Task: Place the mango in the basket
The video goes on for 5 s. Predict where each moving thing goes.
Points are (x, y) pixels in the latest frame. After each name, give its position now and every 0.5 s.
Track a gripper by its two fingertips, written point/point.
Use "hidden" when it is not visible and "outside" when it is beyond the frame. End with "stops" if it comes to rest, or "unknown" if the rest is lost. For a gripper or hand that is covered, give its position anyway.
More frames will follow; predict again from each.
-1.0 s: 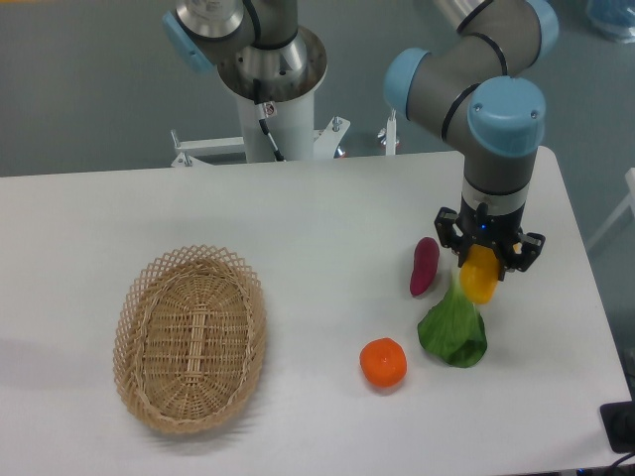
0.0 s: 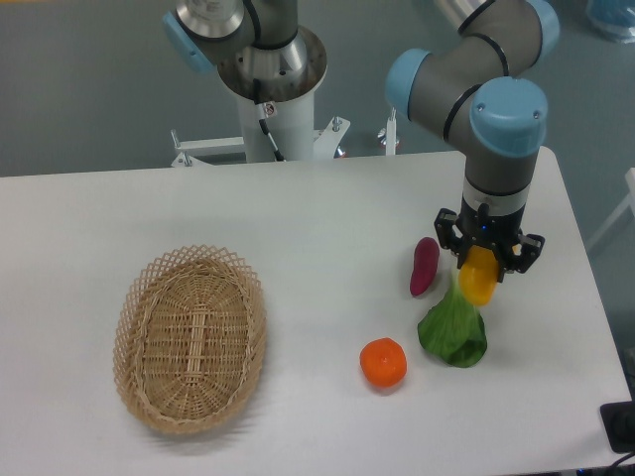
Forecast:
yellow mango: (480, 264) (427, 285) (373, 306) (312, 326) (237, 338) (204, 344) (192, 359) (192, 367) stops
gripper: (487, 273)/(473, 268) (475, 277)/(463, 273) (402, 310)/(390, 305) (319, 333)/(308, 328) (230, 347)/(220, 341) (202, 347)/(193, 341) (215, 359)/(171, 327) (231, 356)/(183, 325) (402, 319)/(342, 305) (494, 284)/(434, 266) (531, 267)/(475, 245)

